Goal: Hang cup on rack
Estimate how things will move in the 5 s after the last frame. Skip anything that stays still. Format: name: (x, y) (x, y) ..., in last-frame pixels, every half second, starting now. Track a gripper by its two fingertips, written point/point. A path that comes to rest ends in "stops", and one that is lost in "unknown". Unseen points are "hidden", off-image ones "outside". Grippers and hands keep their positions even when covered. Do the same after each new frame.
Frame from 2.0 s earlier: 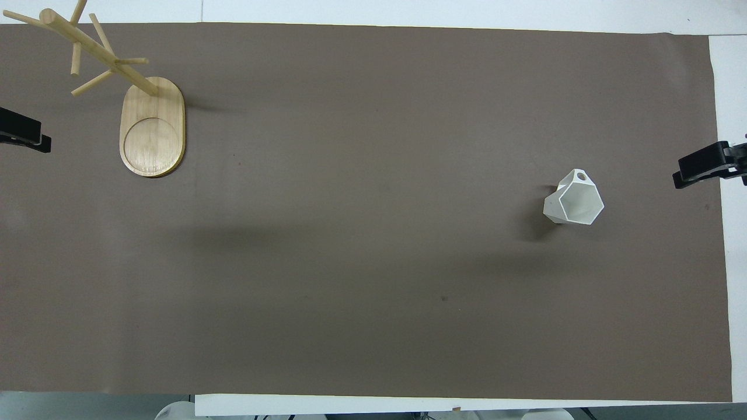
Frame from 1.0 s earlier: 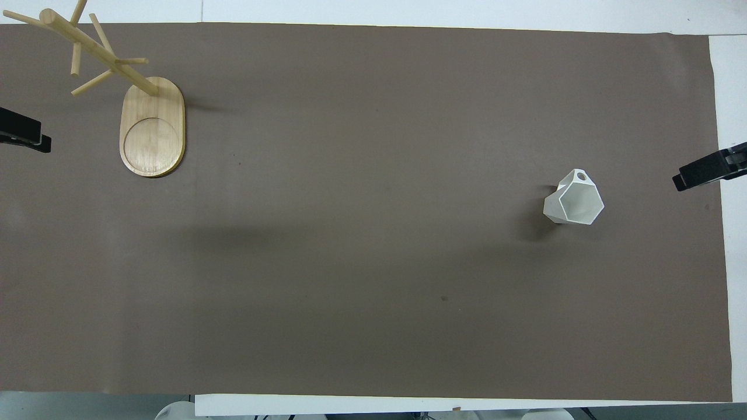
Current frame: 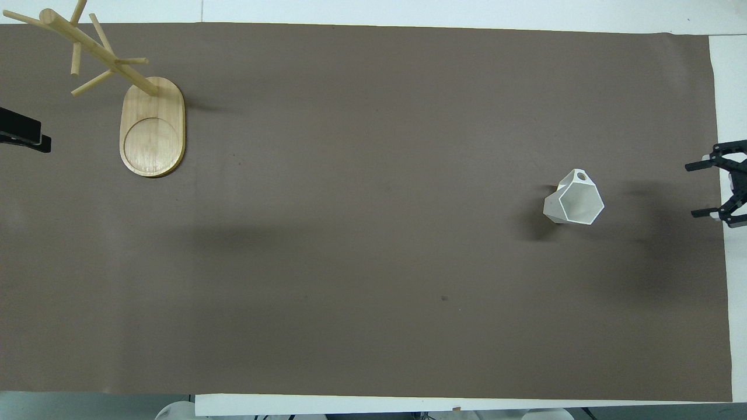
white faceted cup: (574, 198) (574, 198) (574, 198) (572, 198) (570, 198) (570, 198) (570, 198) (569, 198) (565, 195) (510, 170) (431, 142)
robot's left gripper: (40, 144)/outside (40, 144)/outside (40, 144)/outside (40, 144)/outside (40, 144)/outside (40, 144)/outside (40, 144)/outside (40, 144)/outside (40, 144)/outside (40, 144)/outside (59, 132)/outside
robot's right gripper: (684, 169)/(691, 211) (611, 197)/(617, 238) (600, 202)/(603, 243) (578, 191)/(581, 233) (573, 190)/(576, 232) (571, 183)/(572, 224) (563, 184)/(565, 225) (553, 186)/(555, 227) (546, 190)/(548, 224) (505, 157)/(505, 192) (413, 134)/(410, 169)

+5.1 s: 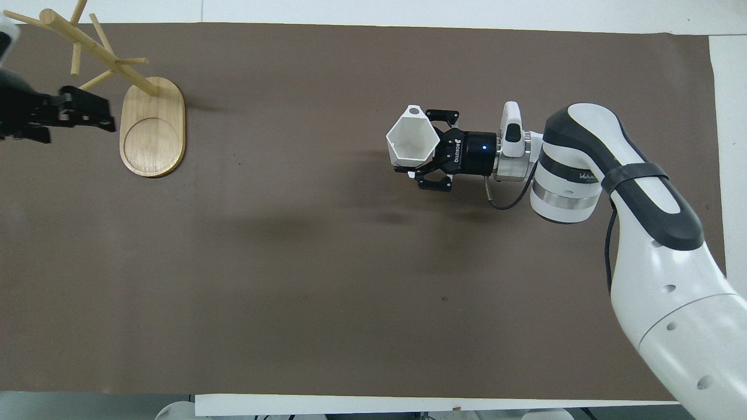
white faceted cup: (412, 138) (334, 148) (326, 150) (327, 150) (323, 147) (279, 135) (204, 117) (209, 122) (192, 86) (173, 80) (166, 81)
robot's left gripper: (107, 124)/(46, 135) (293, 146)/(242, 175) (321, 160)/(278, 187) (301, 157)/(298, 159) (303, 157)/(300, 159) (255, 143)/(252, 145) (176, 138)/(174, 140) (193, 142)/(192, 144) (180, 101)/(179, 103) (156, 95)/(156, 97) (151, 99)/(150, 101)
robot's right gripper: (396, 129)/(392, 166) (329, 137)/(323, 177) (318, 139)/(310, 179) (320, 138)/(312, 178) (322, 136)/(313, 178) (359, 122)/(348, 172) (471, 135)/(471, 183) (552, 148)/(551, 197) (651, 149)/(624, 193) (733, 173)/(673, 192) outside/(690, 200)

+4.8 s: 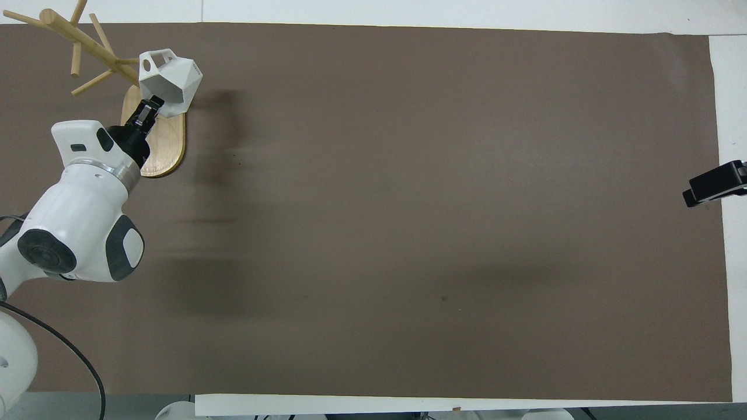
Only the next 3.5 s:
white faceted cup: (169, 82) (162, 81) (149, 81) stops
robot's left gripper: (155, 98)/(155, 99) (148, 97)/(148, 99) (130, 99)/(129, 101) (140, 95)/(134, 110) (137, 107)/(118, 144) (102, 147)/(63, 182) (39, 158)/outside (29, 145)/outside
robot's right gripper: outside/(689, 198) outside/(694, 200) outside/(713, 199) outside/(708, 202) stops

